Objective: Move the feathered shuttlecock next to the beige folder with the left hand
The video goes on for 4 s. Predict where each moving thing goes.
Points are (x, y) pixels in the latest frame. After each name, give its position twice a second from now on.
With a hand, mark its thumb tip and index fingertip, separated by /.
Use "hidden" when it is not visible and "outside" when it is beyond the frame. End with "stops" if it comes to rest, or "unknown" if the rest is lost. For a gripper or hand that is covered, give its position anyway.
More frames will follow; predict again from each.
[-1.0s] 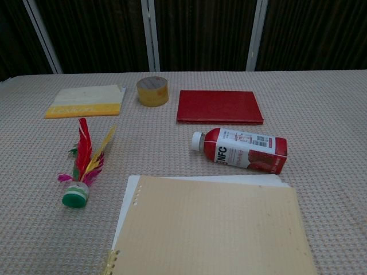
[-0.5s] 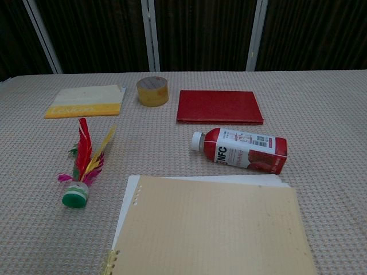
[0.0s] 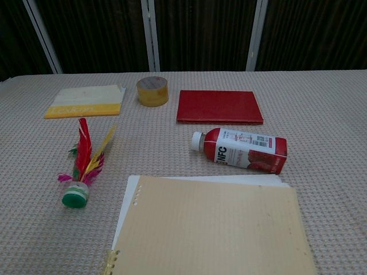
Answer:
colorful feathered shuttlecock: (84, 167) (84, 167) (84, 167) (88, 166) (94, 160) (100, 159) (115, 168) (90, 171) (83, 170)
left robot hand: outside (46, 140)/(64, 110) (69, 147)/(89, 120) (81, 150)/(90, 131) (81, 142)/(74, 133) (96, 140)/(100, 115) (125, 154)/(164, 90) (113, 133)/(160, 47) (54, 87)/(91, 7)

